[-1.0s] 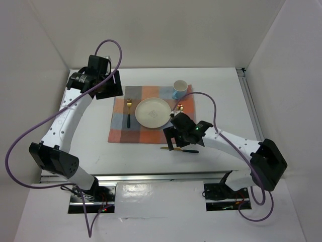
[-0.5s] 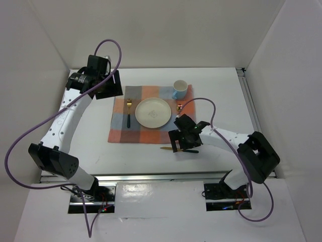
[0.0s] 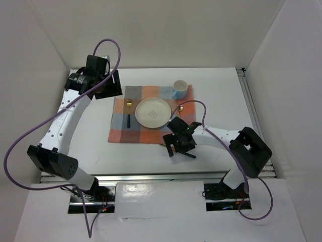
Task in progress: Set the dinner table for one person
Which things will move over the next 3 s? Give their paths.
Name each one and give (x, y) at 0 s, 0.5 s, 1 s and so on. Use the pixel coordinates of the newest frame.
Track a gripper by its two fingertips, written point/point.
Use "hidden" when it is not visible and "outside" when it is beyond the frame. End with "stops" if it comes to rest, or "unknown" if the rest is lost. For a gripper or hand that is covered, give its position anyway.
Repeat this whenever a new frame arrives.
gold knife with dark handle: (178, 151) (173, 155) (168, 155) (167, 138) (186, 119) stops
robot's right gripper: (170, 156)/(184, 151) (173, 157)/(178, 155) (169, 162)/(169, 162) (168, 133)/(168, 132) (185, 119)/(186, 119) (181, 112)/(195, 113) (209, 86)/(225, 92)

